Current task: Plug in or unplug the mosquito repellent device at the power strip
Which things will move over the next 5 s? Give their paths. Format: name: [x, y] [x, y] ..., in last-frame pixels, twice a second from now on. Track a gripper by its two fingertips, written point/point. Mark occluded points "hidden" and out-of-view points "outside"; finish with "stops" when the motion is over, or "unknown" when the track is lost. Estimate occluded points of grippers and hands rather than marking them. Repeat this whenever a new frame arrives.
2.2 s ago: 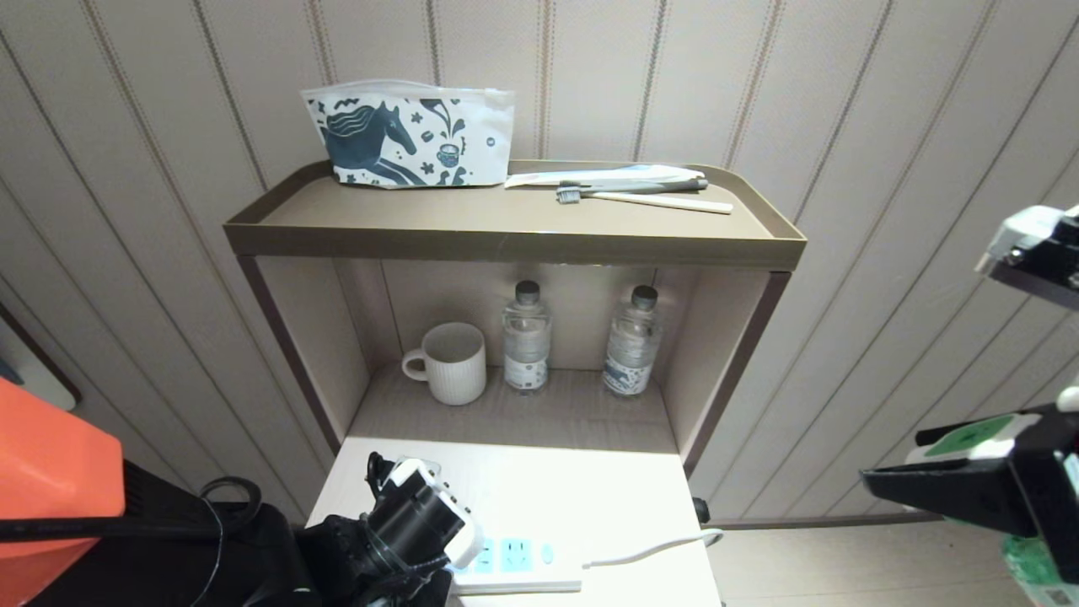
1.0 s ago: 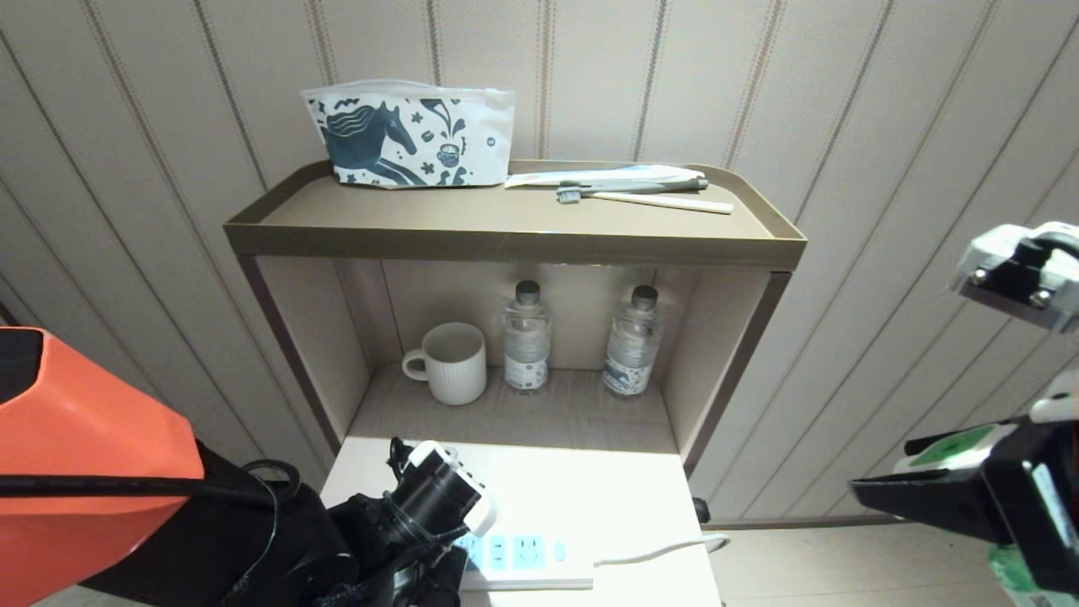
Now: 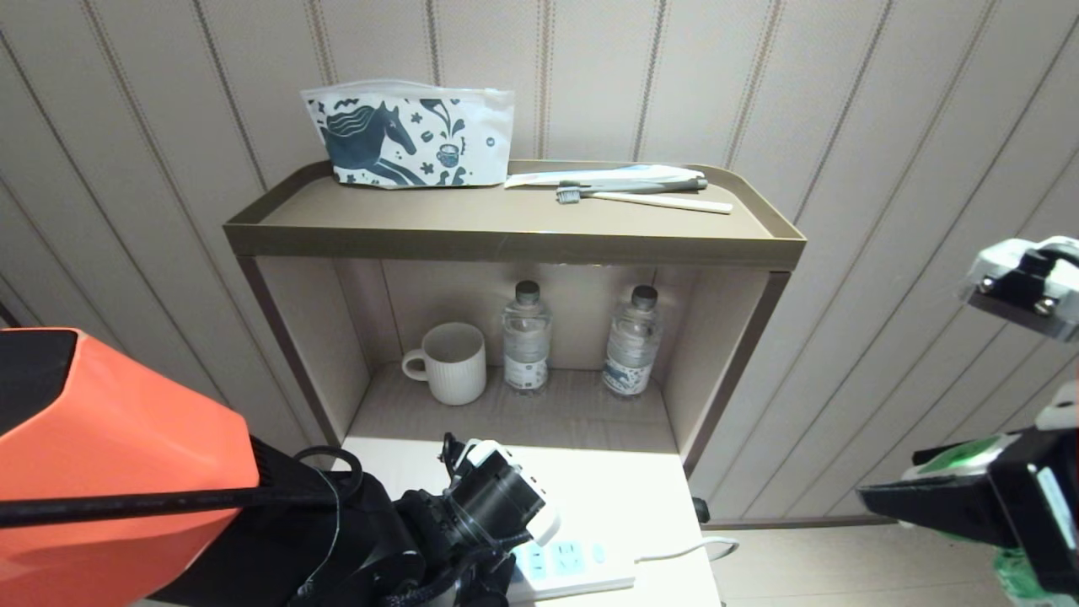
green mosquito repellent device: [1006, 514] [972, 508] [931, 511] [871, 511] [850, 515] [852, 519] [849, 524] [827, 523] [754, 508] [715, 511] [668, 521]
robot's left gripper: [473, 561]/[475, 562] [462, 546]/[464, 546] [358, 500]/[360, 501] [74, 543]/[78, 543] outside outside outside outside stops
robot's right gripper: [860, 503]/[912, 467] [827, 482]/[878, 449] [793, 497]/[841, 462] [742, 489]/[789, 458] [726, 498]/[773, 467] [728, 502]/[776, 471] [728, 502]/[776, 472] [716, 510]/[762, 478] [644, 502]/[687, 467] [628, 521]/[671, 486] [558, 534]/[613, 516]

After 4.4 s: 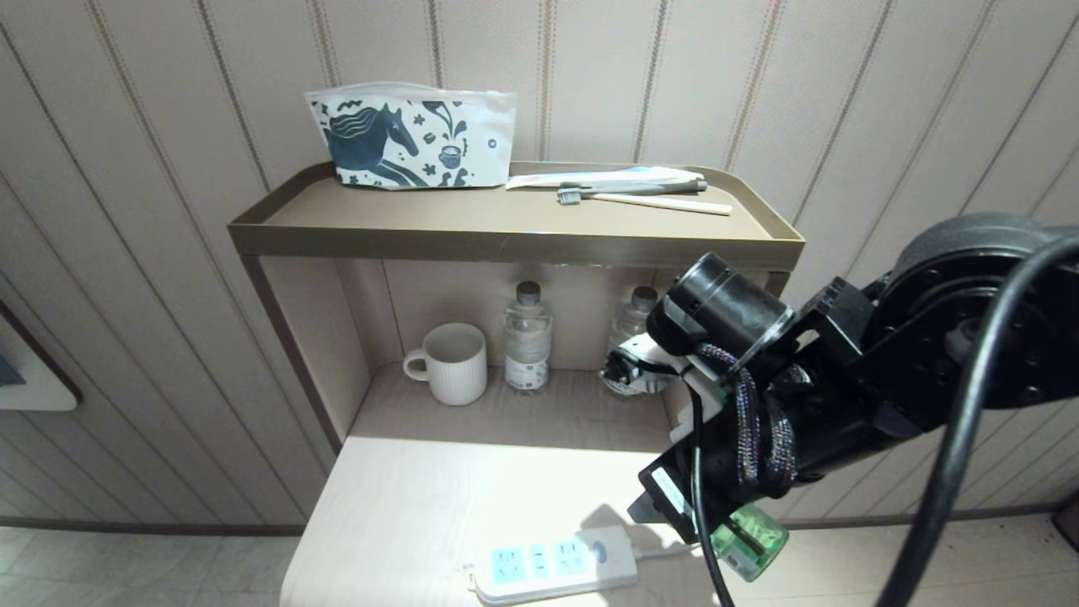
green mosquito repellent device: [725, 509] [677, 519] [630, 528] [591, 536] stops
robot's right gripper: [634, 519]/[674, 483] [568, 527]/[622, 507] [533, 547]/[589, 534] [534, 540]/[588, 528] [534, 539]/[586, 529] [538, 534]/[590, 525] [534, 532]/[585, 524] [534, 535]/[584, 528] [533, 538]/[583, 530] [534, 533]/[584, 525] [536, 528]/[585, 520]

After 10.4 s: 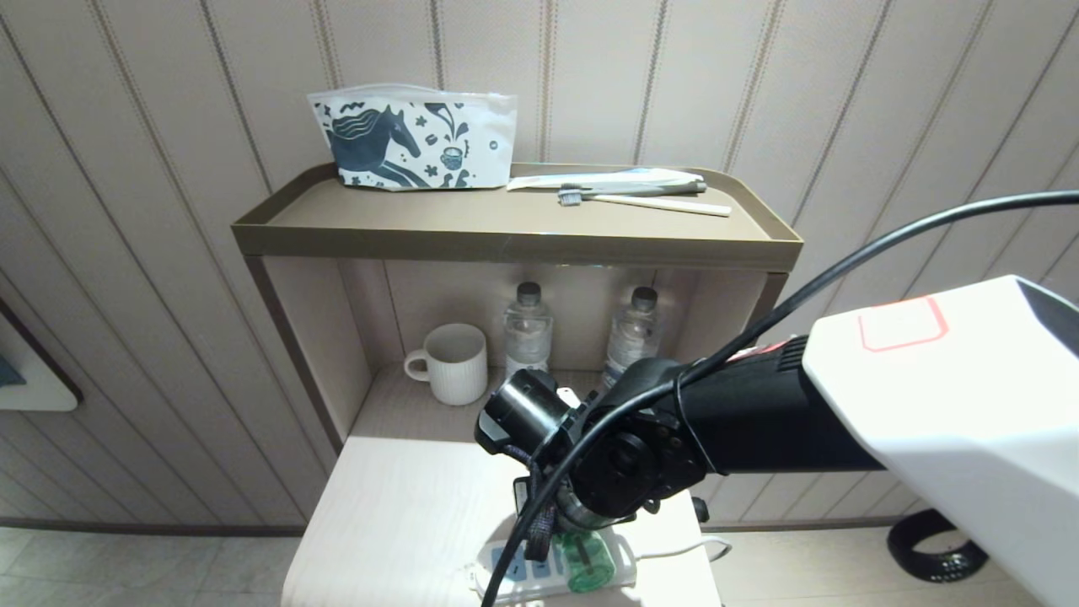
green mosquito repellent device: [583, 541] [583, 538] [583, 538] [588, 545] [593, 553] [597, 560] [598, 567] [604, 568] [611, 563] [610, 546] [608, 534]
white power strip: [553, 568] [556, 563] [556, 563] [561, 568] [566, 573] [570, 578] [570, 584] [575, 585] [582, 581] [581, 563] [580, 550]
robot's right gripper: [541, 519]/[589, 511] [541, 513]/[589, 505] [541, 515]/[589, 509] [548, 523]/[597, 519] [554, 532]/[605, 527] [553, 532]/[602, 527] [556, 538]/[606, 532] [569, 539]/[619, 533] [570, 532]/[620, 527] [569, 515]/[618, 512] [560, 502]/[609, 500]

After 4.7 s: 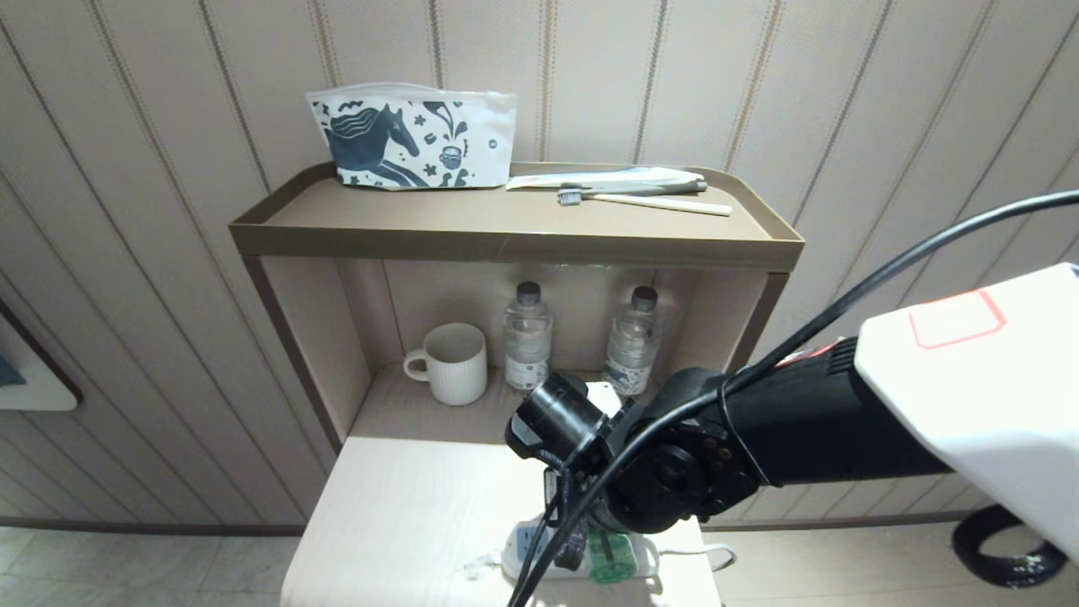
robot's right gripper: [561, 503]/[610, 501] [569, 514]/[618, 512] [582, 519]/[630, 520] [587, 518]/[635, 520] [592, 528]/[641, 529] [590, 529]/[638, 531] [590, 532]/[637, 532] [586, 530]/[633, 529] [586, 528]/[639, 526] [579, 516]/[654, 515] [571, 497]/[658, 497]

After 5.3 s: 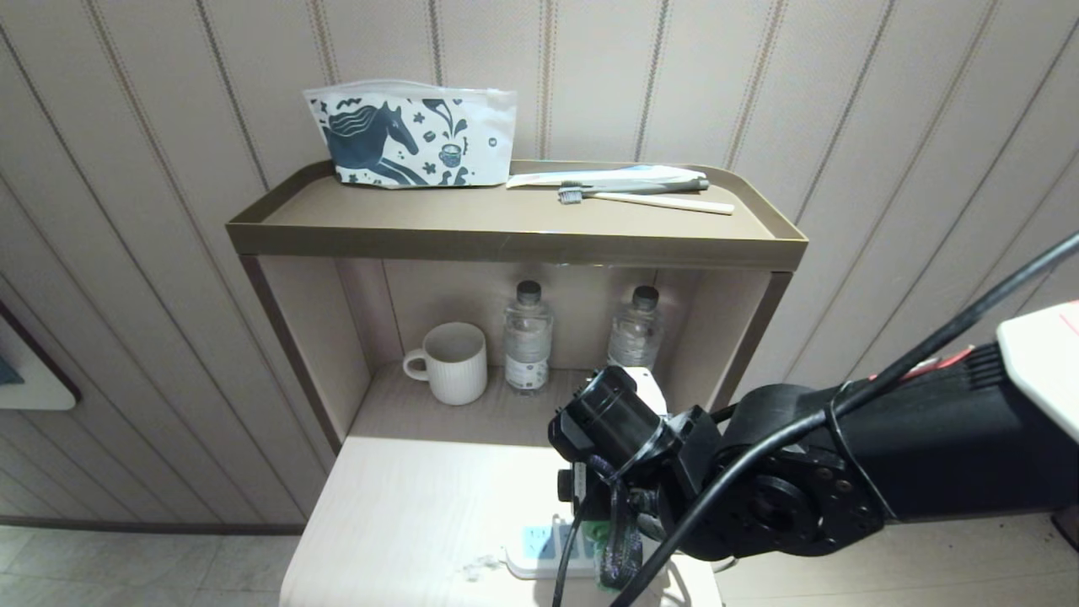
robot's right gripper: [564, 484]/[653, 484] [583, 451]/[654, 447] [701, 442]/[704, 441] [871, 435]/[875, 435] outside outside outside outside outside outside outside

